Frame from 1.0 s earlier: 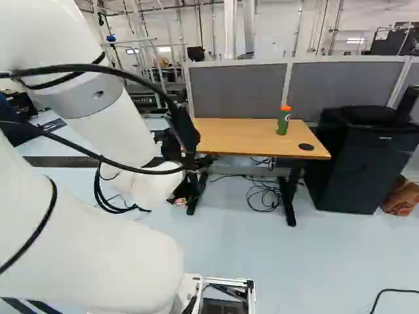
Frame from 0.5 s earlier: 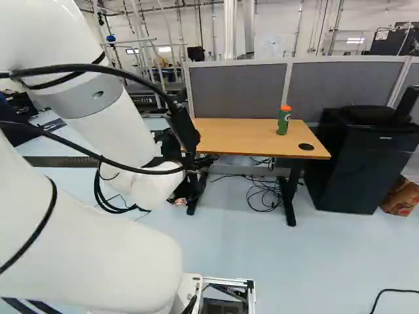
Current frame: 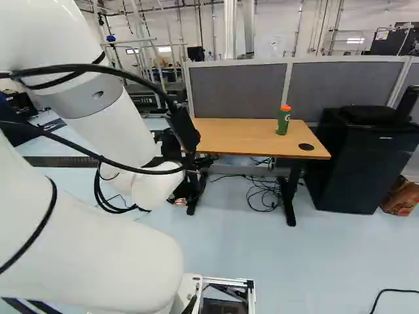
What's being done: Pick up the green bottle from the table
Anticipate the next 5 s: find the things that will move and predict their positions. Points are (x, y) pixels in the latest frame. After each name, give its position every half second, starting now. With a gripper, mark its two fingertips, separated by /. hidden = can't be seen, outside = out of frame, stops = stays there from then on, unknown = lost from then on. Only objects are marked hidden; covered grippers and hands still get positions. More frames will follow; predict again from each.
green bottle with orange cap: (283, 120) (283, 120) (283, 121) (282, 124) (261, 124) (239, 125) (226, 130) (215, 134) (205, 139) (202, 145) (202, 145)

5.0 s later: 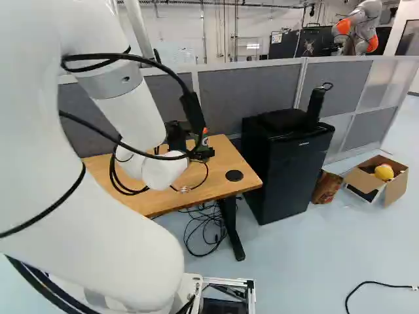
green bottle with orange cap: (202, 145) (202, 145) (202, 145) (202, 145) (198, 145) (194, 143) (190, 142) (189, 141) (189, 146) (191, 153) (192, 160)
black robot gripper: (212, 151)/(183, 155) (213, 145)/(186, 149) (213, 141)/(188, 145) (212, 140)/(189, 143) (206, 139)/(191, 142) (203, 138)/(187, 141) (199, 136)/(181, 139) (198, 136)/(180, 139) (199, 141)/(180, 143) (201, 148)/(181, 150) (202, 155)/(182, 158)

